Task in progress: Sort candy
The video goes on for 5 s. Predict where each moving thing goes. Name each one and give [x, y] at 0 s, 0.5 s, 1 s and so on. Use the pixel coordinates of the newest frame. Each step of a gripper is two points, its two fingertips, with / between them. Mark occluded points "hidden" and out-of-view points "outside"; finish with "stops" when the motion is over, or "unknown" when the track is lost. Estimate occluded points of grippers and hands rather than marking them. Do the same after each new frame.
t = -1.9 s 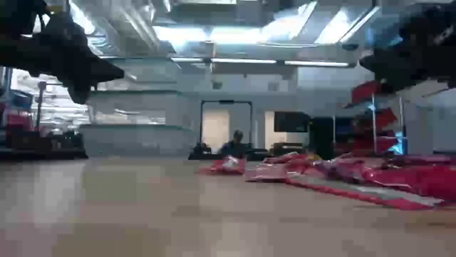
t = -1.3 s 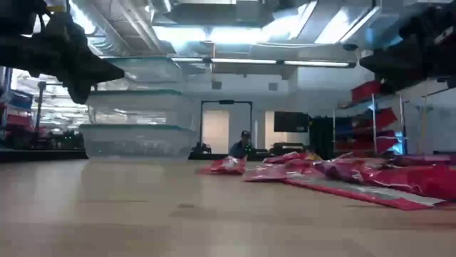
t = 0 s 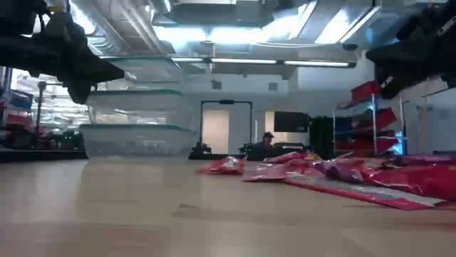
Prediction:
clear plastic container: [137, 76] [137, 76] [137, 76] [137, 76] [137, 76] [137, 76] [137, 76] [137, 76] [146, 78] [148, 63] [182, 34]
clear lid with teal rim: [135, 59] [135, 59] [135, 59] [135, 59] [135, 59] [135, 59] [135, 59] [135, 59] [146, 67] [148, 53] [182, 18]
clear box with teal lid: [135, 108] [135, 108] [135, 108] [135, 108] [135, 108] [135, 108] [135, 108] [135, 108] [144, 110] stops
robot's right gripper: [370, 51]/[369, 51] [373, 48]/[373, 48] [348, 7]/[341, 14] [235, 0]/[232, 6] [183, 10]/[181, 13] [173, 52]/[171, 48] [166, 58]/[164, 52] [162, 69]/[160, 64] [162, 69]/[161, 66] [156, 51]/[156, 49] [170, 10]/[169, 7]

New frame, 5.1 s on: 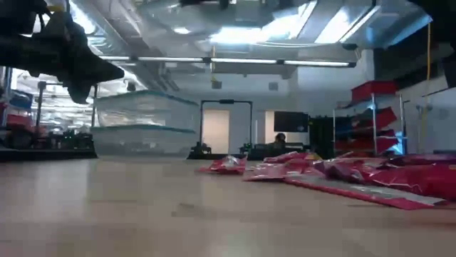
clear plastic container: [191, 27] [226, 15] [196, 11] [118, 64] [93, 128] [93, 129] [95, 130] [97, 130] [99, 131] [120, 129] [136, 129]
clear lid with teal rim: [191, 10] [232, 1] hidden hidden [89, 69] [91, 71] [93, 72] [95, 73] [97, 74] [119, 73] [136, 73]
robot's left gripper: [123, 78]/[123, 78] [123, 78]/[123, 78] [123, 78]/[123, 78] [123, 78]/[123, 78] [123, 76]/[123, 76] [124, 75]/[124, 75] [115, 36]/[115, 36] outside [76, 76]/[76, 76] [119, 78]/[119, 78] [172, 35]/[172, 35]
robot's right gripper: outside outside outside outside [186, 58]/[164, 56] outside [315, 21]/[286, 40] [196, 49]/[198, 60] [188, 99]/[188, 105] [203, 18]/[195, 42] [301, 37]/[276, 79]

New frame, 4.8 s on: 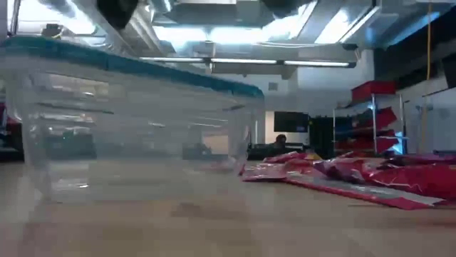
clear plastic container: [135, 128] [137, 129] [140, 130] [138, 132] [103, 133] [93, 131] [98, 131] [114, 131] [145, 134] [177, 135] [188, 134]
clear lid with teal rim: [135, 73] [137, 73] [140, 76] [138, 81] [103, 77] [93, 75] [98, 76] [113, 80] [143, 89] [176, 93] [189, 91]
robot's left gripper: outside [167, 102]/[167, 102] [165, 138]/[165, 138] [163, 138]/[163, 138] [158, 128]/[158, 128] [162, 147]/[162, 147] [164, 148]/[164, 148] [171, 144]/[171, 144] [196, 142]/[196, 142] [185, 138]/[185, 138] [187, 133]/[187, 133]
robot's right gripper: outside [250, 76]/[248, 111] [215, 98]/[219, 125] [200, 103]/[208, 124] [210, 105]/[216, 122] [197, 102]/[201, 123] [227, 4]/[205, 58] outside outside/[150, 34] [252, 106]/[252, 111] [295, 148]/[294, 146]

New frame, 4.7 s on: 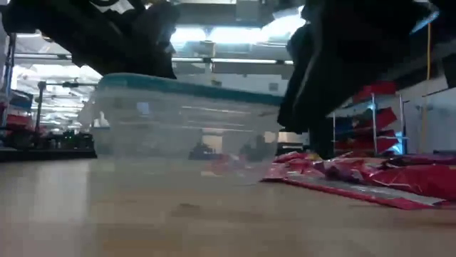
clear plastic container: [187, 135] [189, 133] [190, 131] [195, 131] [204, 133] [207, 133] [195, 134] [184, 135] [173, 138] [179, 136] [178, 134]
clear lid with teal rim: [188, 92] [189, 90] [190, 87] [196, 89] [205, 88] [208, 89] [195, 90] [183, 92] [171, 95] [179, 94] [178, 95]
robot's left gripper: [186, 133]/[186, 133] [188, 128]/[188, 128] [213, 65]/[213, 65] [207, 149]/[207, 149] [208, 151]/[208, 151] [210, 148]/[210, 148] [208, 145]/[208, 145] [208, 146]/[208, 146] [201, 143]/[201, 143] [195, 139]/[195, 139] [186, 140]/[186, 140]
robot's right gripper: [284, 123]/[278, 120] [278, 153]/[280, 161] [267, 128]/[271, 142] [256, 115]/[259, 127] [281, 29]/[272, 61] [314, 102]/[298, 111] [285, 119]/[290, 114] outside [244, 72]/[237, 97] [280, 64]/[271, 80] [261, 105]/[260, 110]

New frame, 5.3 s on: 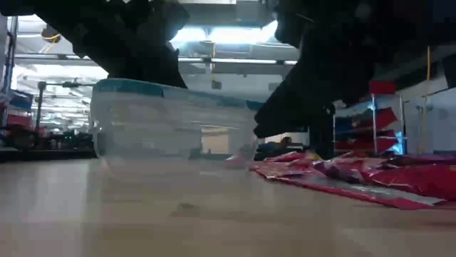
clear plastic container: [177, 134] [177, 134] [173, 134] [171, 135] [173, 134] [171, 132] [165, 132] [160, 133] [155, 134] [159, 136] [164, 138]
clear lid with teal rim: [177, 96] [177, 96] [172, 93] [171, 94] [173, 92] [171, 89] [165, 89] [160, 92] [154, 96] [158, 99] [162, 102]
robot's left gripper: [185, 140]/[185, 140] [185, 140]/[185, 140] [186, 140]/[186, 140] [184, 142]/[184, 142] [186, 121]/[186, 121] [175, 127]/[175, 127] [201, 92]/[201, 92] [184, 137]/[184, 137] [180, 139]/[180, 139] [181, 140]/[181, 140] [181, 150]/[181, 150]
robot's right gripper: [251, 114]/[253, 128] [225, 98]/[230, 126] [285, 48]/[269, 85] [244, 93]/[244, 106] [254, 89]/[259, 83] [308, 65]/[290, 87] [275, 72]/[272, 102] [245, 113]/[251, 123] [242, 120]/[243, 134] [223, 108]/[226, 120] [209, 95]/[211, 113]

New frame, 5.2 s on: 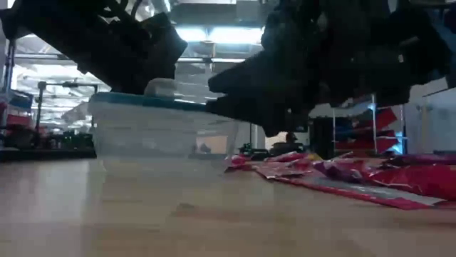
clear plastic container: [165, 138] [166, 137] [151, 134] [153, 135] [154, 136] [155, 136] [148, 138] [145, 140] stops
clear lid with teal rim: [164, 102] [166, 101] [150, 88] [153, 93] [154, 94] [155, 95] [152, 74] [183, 70] [219, 94] [246, 131] [227, 142]
robot's left gripper: [181, 150]/[181, 150] [184, 141]/[184, 141] [202, 78]/[202, 78] [171, 136]/[171, 136] [176, 133]/[176, 133] [177, 132]/[177, 132] [187, 41]/[187, 41] outside outside [155, 0]/[155, 0] [161, 4]/[161, 4]
robot's right gripper: [207, 70]/[204, 94] outside/[244, 22] [221, 77]/[193, 57] [193, 110]/[178, 80] [194, 104]/[182, 78] [182, 65]/[181, 64] [173, 7]/[173, 7] [195, 5]/[195, 5] [226, 15]/[226, 15] [234, 99]/[234, 99] [219, 111]/[220, 108]

